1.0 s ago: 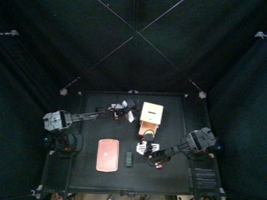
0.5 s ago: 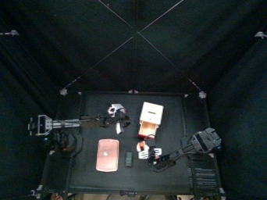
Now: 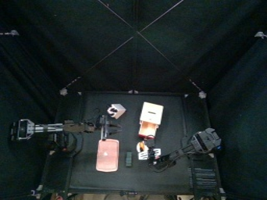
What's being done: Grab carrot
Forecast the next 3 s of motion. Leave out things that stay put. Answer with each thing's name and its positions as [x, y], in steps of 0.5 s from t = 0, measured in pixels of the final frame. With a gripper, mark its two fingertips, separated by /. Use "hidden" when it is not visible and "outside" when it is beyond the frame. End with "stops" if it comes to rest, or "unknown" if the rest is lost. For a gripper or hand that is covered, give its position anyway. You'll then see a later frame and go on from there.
right gripper: [143, 149]/[151, 149] [139, 148]/[148, 147] [140, 147]/[147, 147] [140, 147]/[146, 147] stops

